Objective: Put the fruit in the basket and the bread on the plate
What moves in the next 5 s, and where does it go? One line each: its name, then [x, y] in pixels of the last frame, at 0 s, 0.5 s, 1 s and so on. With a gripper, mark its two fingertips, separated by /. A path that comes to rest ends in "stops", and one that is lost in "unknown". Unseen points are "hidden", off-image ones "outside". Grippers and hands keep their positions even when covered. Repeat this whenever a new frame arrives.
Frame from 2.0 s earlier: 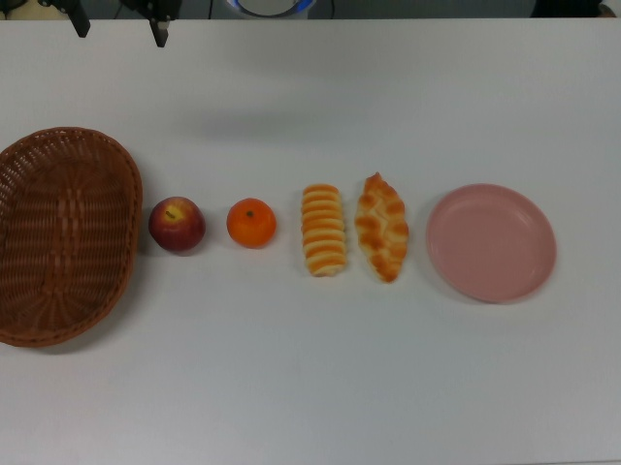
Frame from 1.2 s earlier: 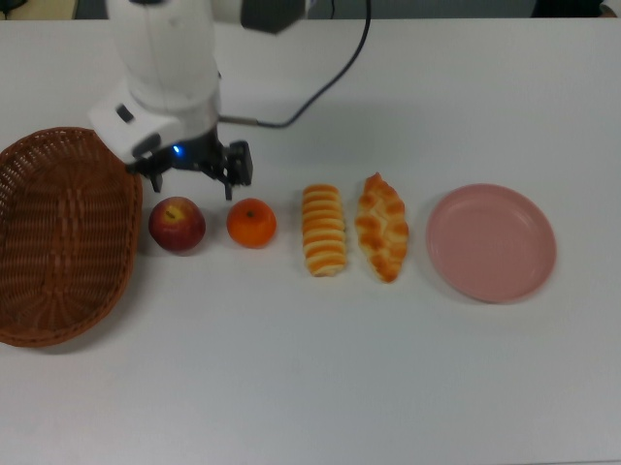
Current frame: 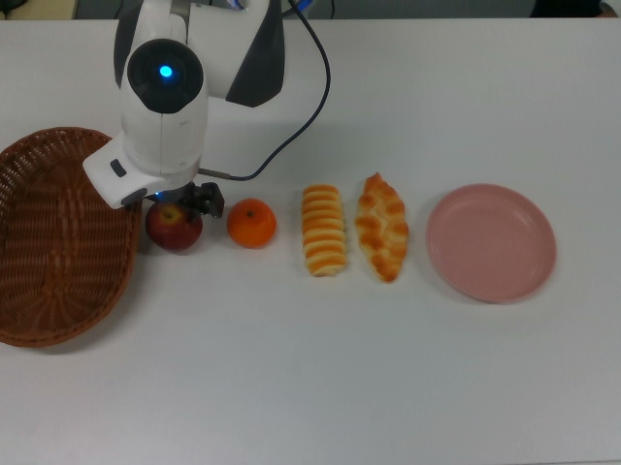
red apple: [174, 224] [175, 224] [173, 222] [173, 222] [173, 222] [174, 222] [176, 222] [178, 221] [85, 203] [52, 200] [76, 217]
gripper: [132, 204]/[191, 218] [132, 203]/[191, 217] [138, 201]/[197, 214] [156, 205]/[214, 216] [150, 204]/[208, 215] [149, 212]/[207, 223] [152, 214]/[203, 224] [156, 210]/[210, 222] [57, 184]/[111, 203] [22, 180]/[77, 195] [71, 202]/[133, 215]

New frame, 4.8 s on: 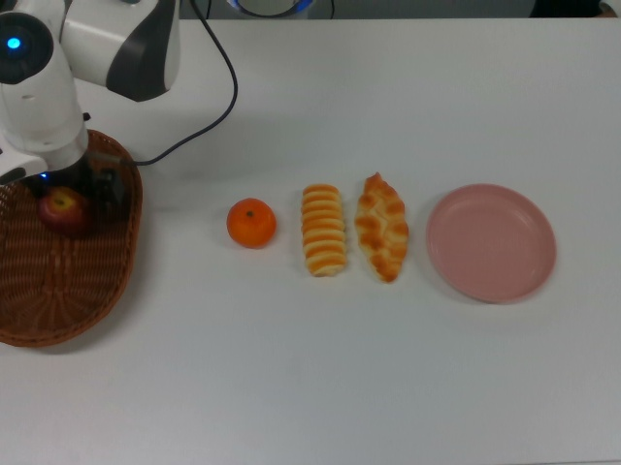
red apple: [66, 210] [95, 229] stops
striped bread roll: [323, 230] [323, 230] [323, 230] [326, 228] [324, 229] [357, 220] [430, 213] [458, 226] [451, 236] stops
gripper: [41, 192]/[102, 206] [173, 219]/[235, 226] [283, 211]/[340, 210] [289, 219]/[342, 217] [309, 220]/[333, 220] [331, 211]/[343, 211] [436, 190]/[449, 190] [434, 224]/[459, 222] [428, 218]/[487, 222] [325, 205]/[383, 218] [223, 194]/[279, 211]

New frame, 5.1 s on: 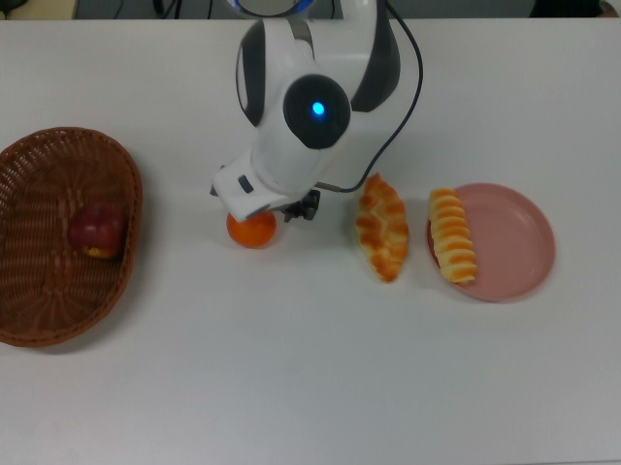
orange: [251, 223] [242, 227] [226, 235] [198, 230] [46, 225] [52, 253] [57, 262] stops
gripper: [230, 202]/[285, 217] [221, 207]/[271, 221] [209, 216]/[250, 228] [210, 208]/[255, 222] [44, 200]/[88, 225] [40, 232]/[80, 255] [68, 239]/[123, 267] [270, 205]/[330, 214] [348, 195]/[403, 193] [361, 205]/[408, 202] [363, 209]/[382, 208]

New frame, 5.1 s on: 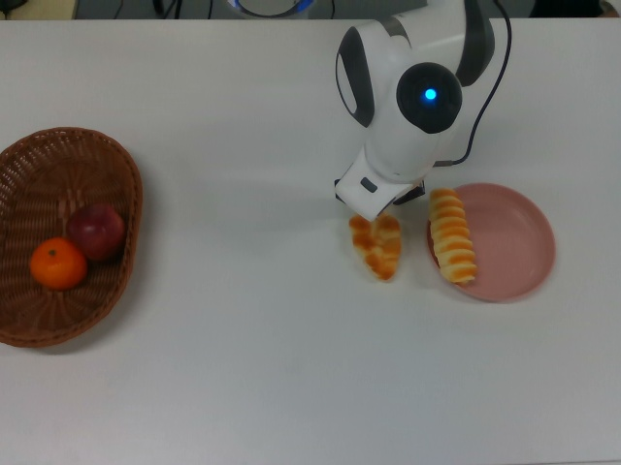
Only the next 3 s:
pointed braided bread: [375, 228] [372, 219] [461, 196] [477, 232] [488, 236] [508, 234] [512, 233]
gripper: [365, 209]/[376, 208] [367, 196]/[379, 196] [454, 171]/[466, 170] [470, 212]/[481, 213] [483, 188]/[525, 191] [399, 95]/[470, 106] [234, 60]/[305, 72]

